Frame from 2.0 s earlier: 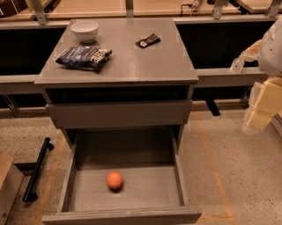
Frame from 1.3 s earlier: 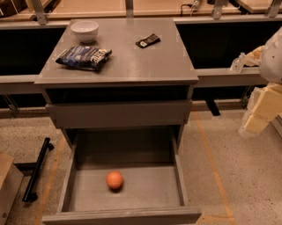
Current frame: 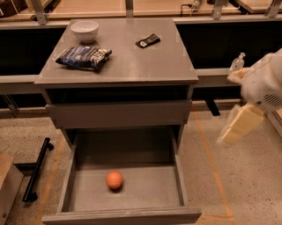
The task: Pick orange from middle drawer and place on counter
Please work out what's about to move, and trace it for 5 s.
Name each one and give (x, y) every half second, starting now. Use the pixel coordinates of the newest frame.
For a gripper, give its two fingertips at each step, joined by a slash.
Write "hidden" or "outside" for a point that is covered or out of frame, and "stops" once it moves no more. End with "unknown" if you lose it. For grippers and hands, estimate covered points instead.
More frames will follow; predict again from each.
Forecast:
robot gripper: (221, 143)/(229, 77) (196, 156)/(203, 97) (189, 157)/(198, 99) (173, 160)/(180, 106) (165, 161)/(173, 109) (163, 163)/(171, 112) (156, 166)/(166, 116) (143, 171)/(152, 128) (140, 174)/(149, 133) (138, 177)/(147, 137) (131, 181)/(139, 142)

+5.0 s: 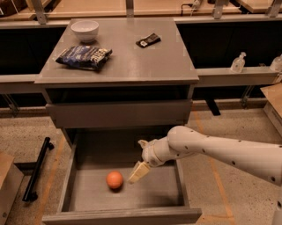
orange: (115, 180) (115, 180) (115, 180) (115, 180) (115, 180) (115, 180) (115, 181) (120, 173) (131, 163) (151, 149) (174, 127)
robot gripper: (131, 181)/(139, 142) (122, 185)/(129, 147) (115, 189)/(122, 152) (111, 191)/(117, 157) (110, 193)/(115, 163) (109, 193)/(114, 169) (110, 189)/(115, 173) (116, 182)/(119, 166) (127, 173)/(129, 154) (147, 161)/(148, 140) (169, 139)/(170, 117)

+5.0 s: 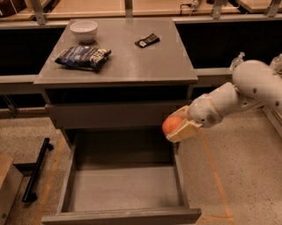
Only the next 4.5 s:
orange: (174, 127) (185, 104) (185, 98) (180, 85) (175, 72) (169, 61) (162, 53) (156, 52) (151, 54) (153, 57)
robot gripper: (169, 139)/(170, 117) (178, 117)/(180, 94) (178, 109)/(181, 87) (172, 96)/(177, 75) (166, 82)/(172, 62) (159, 71)/(167, 51) (152, 62)/(161, 44) (148, 60)/(156, 42) (144, 62)/(152, 44) (144, 68)/(157, 39)

